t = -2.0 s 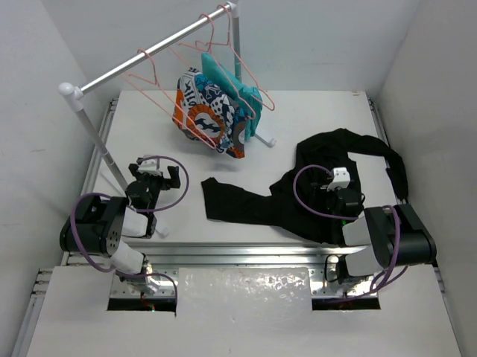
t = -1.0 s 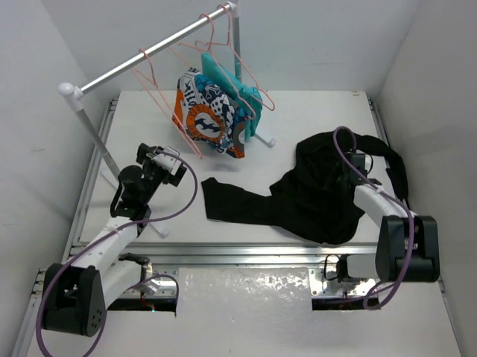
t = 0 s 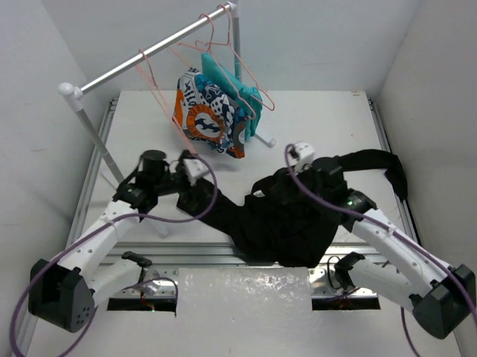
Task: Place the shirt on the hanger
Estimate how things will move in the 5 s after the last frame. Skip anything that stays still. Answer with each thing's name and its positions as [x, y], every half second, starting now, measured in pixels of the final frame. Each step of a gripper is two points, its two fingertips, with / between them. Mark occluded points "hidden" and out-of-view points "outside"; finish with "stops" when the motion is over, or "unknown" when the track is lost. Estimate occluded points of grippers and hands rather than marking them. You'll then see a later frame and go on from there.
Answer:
pink wire hanger: [162, 105] [160, 100] [159, 98] [162, 104] [152, 111] [142, 118] [131, 124] [89, 121] [117, 125] [96, 128] [109, 130]
robot's left gripper: [202, 172]/[213, 196] [246, 179]/[256, 199] [251, 189]/[263, 203] [250, 183]/[257, 190] [253, 194]/[260, 200] [262, 179]/[262, 179] [268, 161]/[268, 161] [265, 173]/[265, 173] [263, 169]/[264, 176] [269, 181]/[274, 196] [238, 206]/[240, 222]
robot's right gripper: [272, 189]/[284, 183] [301, 191]/[318, 195] [302, 187]/[319, 189] [300, 180]/[318, 180] [299, 181]/[317, 180] [297, 179]/[314, 173] [284, 161]/[296, 143] [280, 177]/[288, 167] [291, 167]/[291, 167] [297, 153]/[310, 153] [298, 96]/[321, 90]

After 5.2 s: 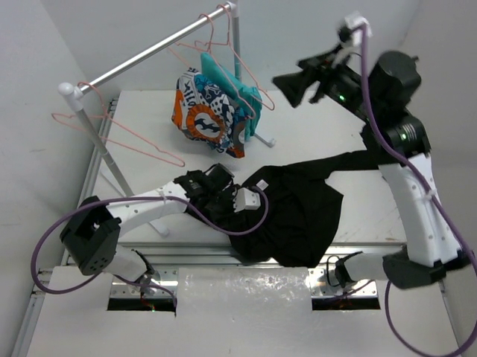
pink wire hanger: [113, 131] [111, 130] [110, 130] [111, 130] [141, 113] [162, 94] [178, 94] [215, 105] [239, 107] [255, 105] [256, 121]
robot's left gripper: [230, 210]/[232, 226] [217, 212]/[219, 227] [216, 212]/[219, 227] [214, 213]/[217, 229] [214, 213]/[217, 228] [213, 212]/[216, 227] [213, 215]/[212, 231] [209, 174]/[211, 192] [214, 95]/[225, 116] [237, 69]/[242, 95] [244, 83]/[246, 106]
robot's right gripper: [274, 78]/[296, 63] [155, 132]/[165, 113] [134, 141]/[145, 125] [125, 160]/[136, 143] [131, 148]/[135, 143] [130, 131]/[134, 126] [159, 152]/[161, 147] [206, 164]/[207, 160] [239, 159]/[239, 159] [261, 155]/[261, 155] [264, 167]/[264, 167]

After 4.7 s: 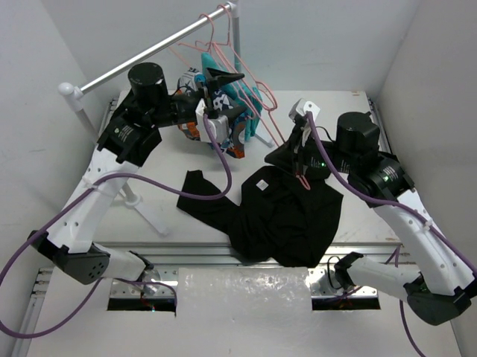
pink wire hanger: [257, 108] [255, 128] [257, 155] [260, 166] [280, 193] [300, 207] [304, 209] [304, 210] [302, 212] [300, 212] [296, 203]
robot's left gripper: [243, 77]/[245, 104] [244, 101]/[244, 110] [239, 130]/[239, 130] [236, 145]/[236, 145] [232, 144]/[241, 173] [234, 162]/[244, 171] [237, 190]/[251, 195] [244, 184]/[258, 186] [249, 186]/[254, 186] [253, 182]/[253, 182] [257, 171]/[257, 171]
robot's right gripper: [265, 158]/[265, 158] [264, 169]/[264, 169] [258, 173]/[266, 155] [235, 154]/[238, 147] [257, 182]/[260, 174] [282, 190]/[287, 184] [285, 191]/[290, 184] [284, 193]/[289, 186] [281, 195]/[286, 189] [278, 199]/[283, 192] [272, 194]/[275, 186]

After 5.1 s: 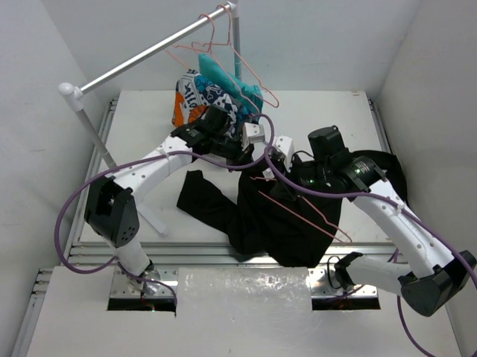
pink wire hanger: [295, 202] [283, 191] [276, 192] [278, 212] [279, 216] [278, 215] [279, 215] [280, 215] [279, 211] [270, 204] [273, 215]
robot's left gripper: [257, 170]/[257, 170] [265, 152]/[265, 152] [267, 170]/[267, 172] [265, 162]/[264, 181] [239, 165]/[235, 190] [244, 188]/[239, 214] [252, 173]/[252, 186] [255, 194]/[256, 197] [263, 161]/[263, 161] [266, 170]/[265, 175] [250, 175]/[246, 193]
robot's right gripper: [271, 192]/[274, 185] [256, 184]/[257, 175] [256, 186]/[258, 178] [258, 207]/[261, 200] [257, 210]/[259, 204] [256, 209]/[258, 202] [257, 208]/[259, 201] [257, 208]/[259, 201] [254, 204]/[256, 196] [248, 198]/[250, 190] [253, 214]/[255, 207]

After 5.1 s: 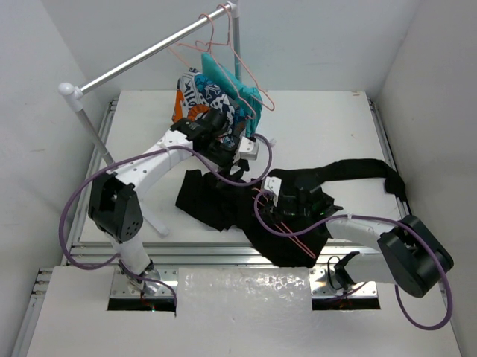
black long-sleeved shirt: [281, 208] [281, 208] [281, 208] [281, 208] [281, 208] [281, 208] [281, 208] [281, 208] [281, 207] [279, 203] [277, 199]
pink wire hanger: [274, 216] [274, 216] [271, 214] [265, 207] [261, 202] [254, 193] [247, 194] [246, 195] [246, 196] [241, 176] [241, 160]
robot's left gripper: [249, 172]/[245, 192] [238, 183]/[230, 206] [245, 190]/[240, 204] [247, 194]/[246, 196] [242, 194]/[242, 195] [236, 189]/[236, 189] [229, 190]/[229, 190] [227, 191]/[227, 191] [227, 192]/[227, 192] [223, 173]/[223, 173] [222, 154]/[223, 154]
robot's right gripper: [253, 214]/[255, 206] [253, 214]/[255, 206] [249, 211]/[251, 203] [243, 201]/[244, 193] [240, 200]/[243, 184] [257, 211]/[266, 185] [268, 181]/[276, 179] [266, 198]/[277, 196] [268, 198]/[275, 198] [292, 177]/[292, 177] [302, 165]/[302, 165]

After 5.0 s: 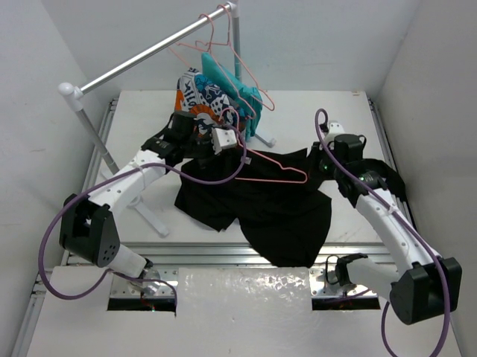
black long-sleeved shirt: [277, 199] [276, 198] [273, 198] [273, 201] [272, 201] [269, 202] [266, 202] [264, 203] [264, 204] [265, 204] [261, 200]
pink wire hanger: [241, 160] [241, 158] [240, 164] [235, 170] [236, 178] [233, 185] [228, 182] [226, 184] [224, 186] [224, 188] [219, 172]
robot's left gripper: [222, 154]/[223, 154] [221, 148]/[221, 149] [221, 153]/[221, 154] [217, 163]/[217, 163] [221, 166]/[221, 167] [226, 179]/[226, 179] [228, 181]/[228, 182] [228, 183]/[228, 183] [225, 186]/[225, 186] [225, 188]/[225, 188] [221, 170]/[221, 170]
robot's right gripper: [302, 165]/[302, 165] [303, 167]/[303, 167] [290, 178]/[308, 169] [285, 166]/[296, 154] [256, 179]/[260, 174] [255, 190]/[255, 190] [248, 184]/[248, 184] [242, 187]/[245, 177] [257, 181]/[267, 171] [261, 195]/[267, 194] [280, 179]/[280, 179]

